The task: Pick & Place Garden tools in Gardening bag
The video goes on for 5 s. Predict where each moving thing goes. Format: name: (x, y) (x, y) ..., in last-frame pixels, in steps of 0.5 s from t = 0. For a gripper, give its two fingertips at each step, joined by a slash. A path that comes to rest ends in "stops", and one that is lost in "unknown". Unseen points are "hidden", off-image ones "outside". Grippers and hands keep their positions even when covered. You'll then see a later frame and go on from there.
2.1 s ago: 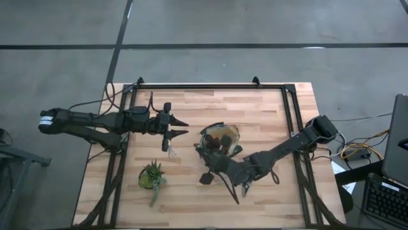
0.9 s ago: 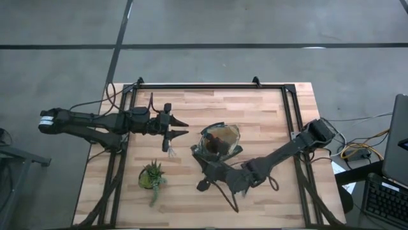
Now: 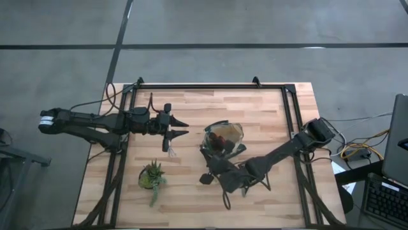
robot's right gripper: (201, 148)/(201, 148) (204, 149)/(204, 148) (208, 146)/(208, 146) (206, 146)/(208, 144) (206, 146)/(210, 141) (217, 159)/(219, 152) (230, 155)/(230, 149) (237, 151)/(237, 145) (237, 147)/(236, 142) (235, 146)/(235, 145) (231, 147)/(231, 147)

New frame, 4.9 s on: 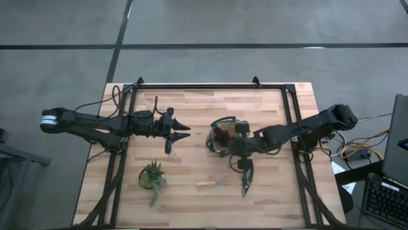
red and black gloves: (222, 136) (222, 137) (222, 138) (224, 141) (225, 143) stops
robot's left gripper: (190, 129)/(191, 135) (190, 129)/(191, 135) (190, 129)/(191, 135) (190, 129)/(191, 135) (190, 133)/(190, 138) (190, 135)/(190, 140) (190, 135)/(190, 139) (190, 135)/(190, 139) (190, 134)/(190, 139) (191, 135)/(192, 140) (194, 137)/(194, 141)
robot's right gripper: (231, 147)/(231, 147) (225, 149)/(225, 149) (226, 152)/(226, 152) (224, 156)/(224, 156) (224, 156)/(224, 156) (224, 160)/(224, 159) (232, 172)/(231, 166) (249, 190)/(250, 184) (253, 189)/(255, 182) (254, 186)/(252, 181) (250, 183)/(248, 179)

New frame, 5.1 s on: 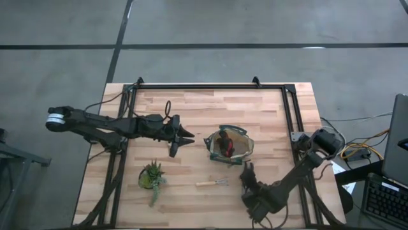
black pruning shears: (247, 178) (248, 179) (247, 176) (246, 175) (244, 174) (242, 171) stops
robot's right gripper: (248, 186)/(246, 182) (250, 195)/(248, 191) (249, 189)/(247, 185) (243, 187)/(242, 184) (239, 184)/(238, 183) (239, 183)/(239, 183) (236, 184)/(236, 184) (232, 186)/(231, 181) (234, 189)/(233, 183) (235, 190)/(233, 184) (234, 183)/(231, 178)

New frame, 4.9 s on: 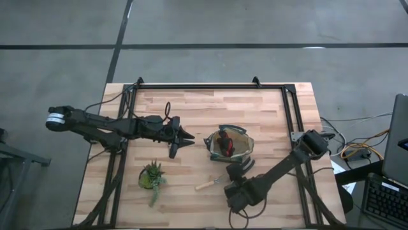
black pruning shears: (242, 170) (242, 170) (241, 171) (239, 173) (236, 176) (235, 175) (236, 172) (239, 170) (242, 170) (255, 160) (261, 147)
robot's left gripper: (194, 139)/(194, 143) (194, 138)/(194, 142) (194, 138)/(194, 142) (194, 138)/(194, 142) (194, 138)/(194, 142) (195, 143)/(195, 148) (202, 160)/(200, 166) (202, 159)/(201, 164) (202, 159)/(201, 164) (202, 159)/(201, 164) (203, 155)/(202, 160)
robot's right gripper: (233, 183)/(231, 178) (232, 180)/(230, 175) (231, 181)/(230, 177) (229, 179)/(229, 179) (228, 180)/(228, 180) (228, 180)/(228, 180) (228, 178)/(228, 177) (235, 172)/(235, 172) (245, 170)/(245, 170) (261, 159)/(261, 158) (268, 138)/(268, 138)

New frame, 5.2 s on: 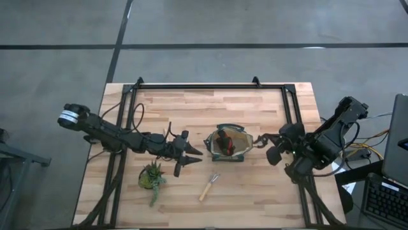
black pruning shears: (261, 141) (261, 137) (258, 134) (262, 125) (264, 125) (265, 126) (263, 129) (262, 129) (262, 125) (262, 124) (260, 127)
robot's right gripper: (268, 136)/(268, 136) (266, 131)/(266, 131) (265, 128)/(265, 128) (272, 115)/(272, 115) (274, 114)/(274, 114) (274, 116)/(274, 116) (270, 120)/(270, 120) (269, 123)/(269, 123) (270, 117)/(270, 117) (270, 114)/(270, 114) (265, 119)/(265, 119)

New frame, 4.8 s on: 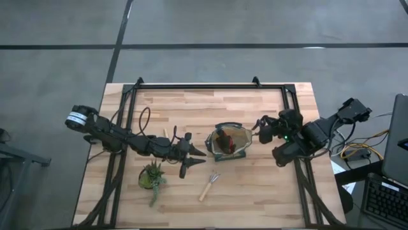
black pruning shears: (261, 126) (258, 128) (256, 130) (253, 133) (251, 135) (252, 134) (250, 134) stops
robot's left gripper: (206, 156)/(206, 161) (206, 156)/(206, 161) (206, 156)/(206, 161) (206, 155)/(206, 161) (206, 155)/(206, 161) (206, 155)/(206, 161) (206, 155)/(206, 161) (206, 155)/(206, 161) (206, 155)/(206, 161) (206, 155)/(206, 161) (203, 167)/(203, 173)
robot's right gripper: (266, 118)/(266, 118) (262, 121)/(263, 121) (258, 124)/(258, 124) (255, 124)/(255, 124) (253, 127)/(253, 127) (256, 123)/(256, 123) (252, 124)/(253, 124) (251, 124)/(251, 124) (249, 126)/(250, 125) (245, 128)/(250, 124) (244, 136)/(249, 130)

